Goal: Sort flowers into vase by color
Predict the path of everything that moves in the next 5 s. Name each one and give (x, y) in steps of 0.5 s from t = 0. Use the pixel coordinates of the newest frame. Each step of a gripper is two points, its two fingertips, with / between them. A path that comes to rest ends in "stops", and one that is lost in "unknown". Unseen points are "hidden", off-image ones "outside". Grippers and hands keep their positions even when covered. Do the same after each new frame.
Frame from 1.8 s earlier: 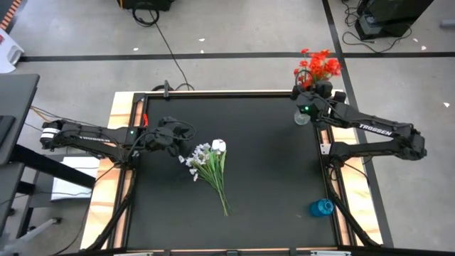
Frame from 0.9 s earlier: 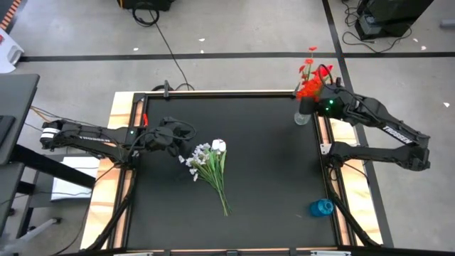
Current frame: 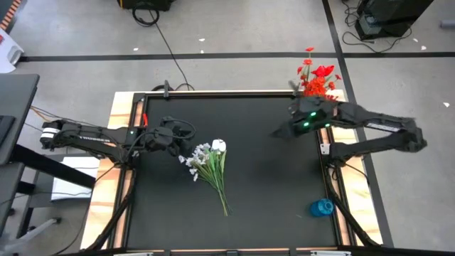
white tulip: (223, 165) (223, 165) (223, 165) (222, 165) (222, 165) (224, 159) (227, 152) (237, 135) (256, 130) (277, 135) (303, 155)
left gripper: (186, 156)/(189, 151) (183, 163)/(187, 156) (174, 165)/(178, 159) (173, 167)/(178, 160) (173, 169)/(178, 162) (173, 168)/(178, 162) (173, 168)/(178, 162) (174, 167)/(179, 161) (195, 155)/(197, 149) (210, 145)/(209, 138) (225, 151)/(223, 144)
right gripper: (271, 135)/(274, 130) (241, 161)/(242, 154) (225, 162)/(230, 157) (223, 162)/(227, 158) (221, 161)/(224, 159) (224, 156)/(226, 154) (226, 151)/(228, 148) (236, 135)/(237, 132) (255, 133)/(256, 130) (276, 140)/(277, 138) (305, 160)/(304, 157)

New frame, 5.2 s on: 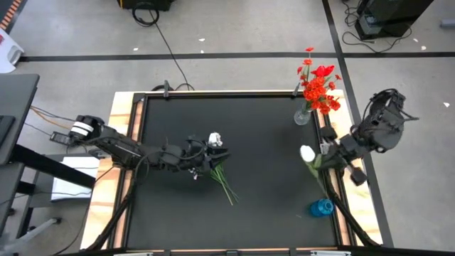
white tulip: (314, 164) (329, 176) (338, 185) (341, 185) (336, 188) (323, 194) (327, 200) (338, 207) (338, 210) (332, 212) (331, 214)
left gripper: (231, 155)/(228, 149) (252, 161)/(250, 154) (256, 161)/(254, 153) (256, 160)/(254, 152) (256, 159)/(254, 151) (256, 157)/(254, 150) (256, 152)/(254, 146) stops
right gripper: (317, 169)/(316, 166) (333, 178)/(331, 176) (340, 185)/(337, 183) (343, 185)/(340, 184) (339, 187)/(336, 186) (332, 193)/(329, 192) (332, 199)/(329, 198) (336, 204)/(333, 203) (338, 208)/(333, 207) (338, 209)/(330, 207) (337, 210)/(327, 207)

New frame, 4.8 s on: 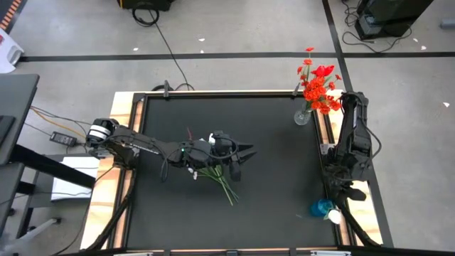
white tulip: (333, 214) (327, 214) (320, 214) (304, 210) (296, 208) stops
white tulip: (217, 159) (217, 159) (217, 159) (217, 159) (217, 159) (217, 159) (217, 159) (217, 160) (219, 161) (220, 162) (224, 150)
blue glass vase: (321, 208) (319, 209) (314, 209) (303, 206) (299, 204) stops
white blossom sprig with grassy leaves: (215, 161) (215, 161) (215, 161) (215, 161) (215, 161) (215, 161) (215, 161) (216, 161) (218, 163) (220, 164) (230, 149)
left gripper: (257, 151)/(254, 146) (256, 150)/(253, 144) (256, 149)/(253, 143) (255, 149)/(252, 144) (248, 150)/(245, 144) (233, 157)/(232, 149) (224, 158)/(225, 148) (220, 152)/(221, 144) (218, 153)/(222, 148) (220, 153)/(222, 151) (223, 141)/(226, 138)
right gripper: (338, 209)/(328, 207) (334, 210)/(325, 206) (328, 210)/(320, 204) (315, 208)/(308, 200) (311, 206)/(304, 195) (316, 181)/(311, 172) (319, 161)/(315, 154) (317, 162)/(313, 155) (317, 163)/(313, 156) (316, 163)/(312, 156) (309, 158)/(307, 152)

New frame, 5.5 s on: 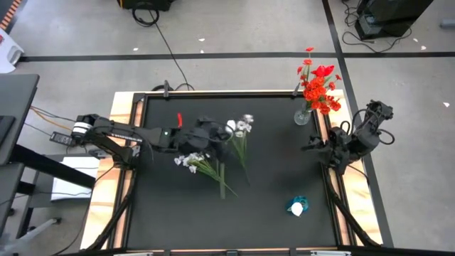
white tulip: (226, 149) (213, 154) (224, 145) (239, 144) (244, 150) (243, 150) (242, 147) (244, 143) (253, 137) (299, 132) (311, 155)
white blossom sprig with grassy leaves: (242, 140) (227, 154) stops
left gripper: (227, 140)/(230, 137) (213, 147)/(215, 144) (225, 136)/(227, 133) (241, 137)/(241, 134) (246, 144)/(246, 142) (245, 144)/(245, 142) (243, 143)/(243, 139) (242, 141)/(241, 135) (245, 134)/(242, 129) (239, 138)/(235, 132) (225, 147)/(223, 139)
right gripper: (301, 150)/(302, 147) (295, 156)/(296, 153) (284, 151)/(284, 148) (255, 152)/(255, 145) (245, 149)/(245, 140) (247, 144)/(247, 139) (245, 145)/(245, 141) (244, 146)/(244, 143) (253, 138)/(253, 135) (297, 134)/(298, 132) (309, 159)/(308, 156)

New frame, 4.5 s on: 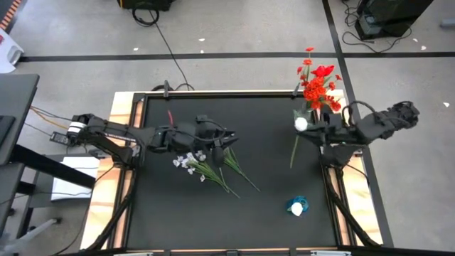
white tulip: (299, 132) (311, 155) (306, 165) (301, 175) (296, 183) (288, 186) stops
left gripper: (239, 138)/(235, 132) (225, 147)/(223, 139) (222, 154)/(222, 145) (220, 160)/(221, 150) (218, 164)/(221, 154) (221, 158)/(223, 148) (219, 160)/(222, 149) (205, 155)/(208, 145) (194, 157)/(198, 147) (191, 159)/(195, 149) (191, 160)/(195, 150)
right gripper: (297, 134)/(298, 132) (309, 159)/(308, 156) (306, 167)/(305, 164) (303, 176)/(302, 173) (304, 188)/(303, 180) (318, 212)/(318, 179) (313, 156)/(309, 148) (269, 149)/(268, 143) (243, 150)/(244, 144) (236, 153)/(237, 147) (233, 153)/(234, 149)

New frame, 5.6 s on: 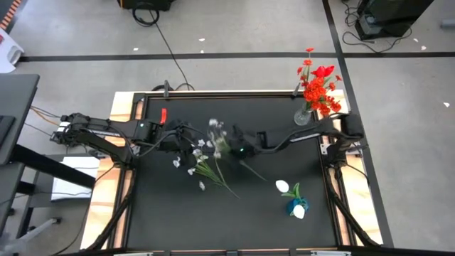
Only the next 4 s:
white blossom sprig with grassy leaves: (226, 145) (232, 119) (259, 112) (302, 114) (319, 139) (321, 166) (318, 176) (314, 178) (307, 183)
left gripper: (191, 160)/(195, 150) (193, 162)/(198, 152) (195, 162)/(200, 152) (197, 163)/(202, 153) (208, 169)/(212, 159) (218, 181)/(223, 171) stops
right gripper: (229, 154)/(231, 150) (236, 130)/(237, 127) (260, 123)/(261, 120) (299, 127)/(300, 124) (319, 151)/(318, 148) (321, 169)/(318, 167) (319, 180)/(317, 178) (316, 181)/(314, 178) (309, 186)/(307, 183)

